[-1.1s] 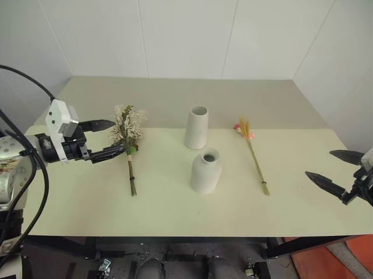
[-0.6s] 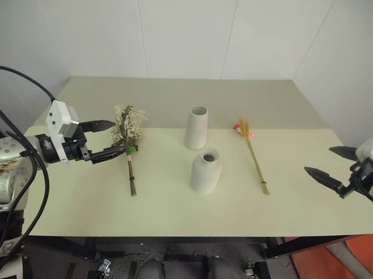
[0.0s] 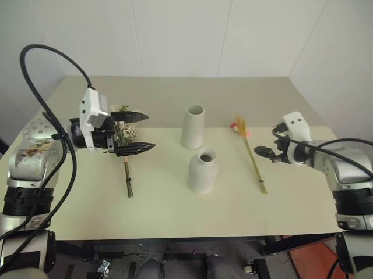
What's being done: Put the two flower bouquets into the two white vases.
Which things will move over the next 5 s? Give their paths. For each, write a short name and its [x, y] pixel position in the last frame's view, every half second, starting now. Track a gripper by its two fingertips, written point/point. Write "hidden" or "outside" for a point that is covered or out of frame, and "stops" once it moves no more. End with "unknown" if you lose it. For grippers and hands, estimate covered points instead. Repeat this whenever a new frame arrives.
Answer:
wheat bouquet with small pink flowers: [248, 150] [247, 150] [247, 123] [248, 42] [224, 27] [213, 40] [205, 56] [202, 64] [200, 72] [199, 77] [203, 78]
pink rose bouquet with white sprigs: [125, 143] [124, 143] [123, 143] [119, 144] [119, 144] [119, 144] [120, 144] [122, 144] [124, 143] [126, 132] [128, 76]
left gripper: [149, 117]/[156, 145] [148, 121]/[155, 148] [146, 122]/[153, 149] [143, 121]/[151, 147] [140, 124]/[148, 150] [136, 124]/[146, 149] [135, 126]/[145, 150] [130, 137]/[142, 152] [124, 147]/[139, 154] [126, 144]/[140, 146] [137, 93]/[145, 95]
right gripper: [273, 131]/[254, 149] [251, 130]/[238, 151] [249, 118]/[243, 130] [248, 59]/[243, 60] [219, 36]/[215, 33] [210, 48]/[205, 45] [209, 59]/[203, 59] [232, 80]/[222, 87] [256, 102]/[241, 115] [271, 122]/[254, 139] [287, 138]/[268, 157]

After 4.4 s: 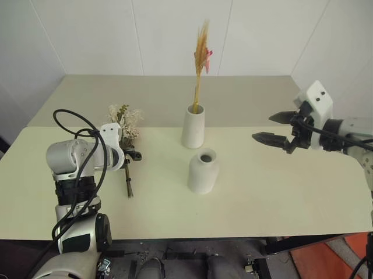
wheat bouquet with small pink flowers: [199, 77] [202, 78] [206, 79] stops
pink rose bouquet with white sprigs: [125, 143] [127, 87] [129, 31] [183, 34] [214, 49] [229, 69] [206, 81] [187, 93] [187, 100] [193, 107] [197, 112]
left gripper: [124, 154]/[139, 156] [134, 103]/[144, 105] [145, 52]/[149, 54] [195, 65]/[197, 67] [219, 91]/[221, 94] [227, 114]/[229, 116] [214, 120]/[214, 136] [197, 134]/[197, 156] [180, 137]/[181, 162] [154, 139]/[157, 165] [134, 134]/[139, 160]
right gripper: [268, 119]/[251, 136] [283, 135]/[265, 153] [299, 151]/[279, 171] [311, 160]/[288, 179] [316, 163]/[291, 182] [318, 158]/[292, 177] [320, 156]/[293, 174] [319, 152]/[293, 171] [321, 151]/[296, 170] [324, 154]/[300, 173] [330, 150]/[305, 169]

